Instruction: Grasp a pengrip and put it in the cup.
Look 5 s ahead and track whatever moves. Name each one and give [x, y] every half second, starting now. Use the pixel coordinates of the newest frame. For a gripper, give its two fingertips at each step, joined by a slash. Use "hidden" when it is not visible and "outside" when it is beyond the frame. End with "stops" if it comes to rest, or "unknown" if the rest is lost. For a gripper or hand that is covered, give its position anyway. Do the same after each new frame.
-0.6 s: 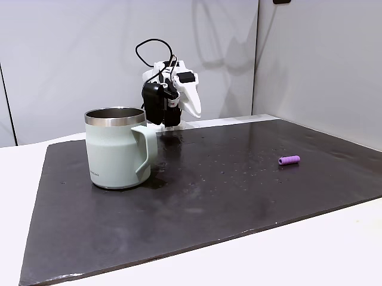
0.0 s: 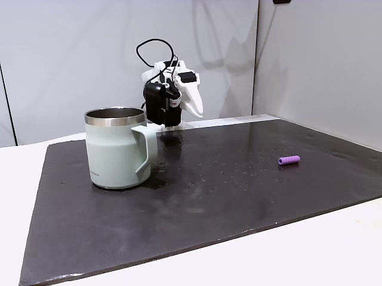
purple pen grip: [289, 160] [289, 160] [289, 160] [289, 160] [289, 160] [289, 160] [289, 160] [289, 160] [285, 113] [224, 68] [147, 54]
white robot gripper: [201, 113]/[200, 117] [214, 104]/[210, 111] [232, 96]/[224, 105] [270, 97]/[257, 101] [292, 125]/[276, 126] [297, 150]/[281, 149] [300, 164]/[284, 160] [291, 161]/[286, 160] [286, 113]/[281, 112] [224, 67]/[220, 66] [146, 53]/[147, 54]

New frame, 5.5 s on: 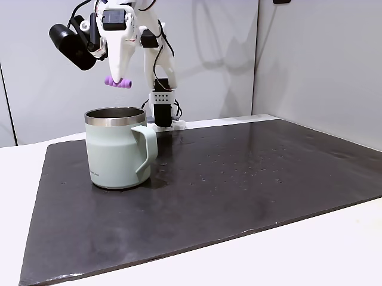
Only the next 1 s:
white robot gripper: [116, 82]/[119, 82] [107, 77]/[117, 88] [97, 72]/[116, 95]

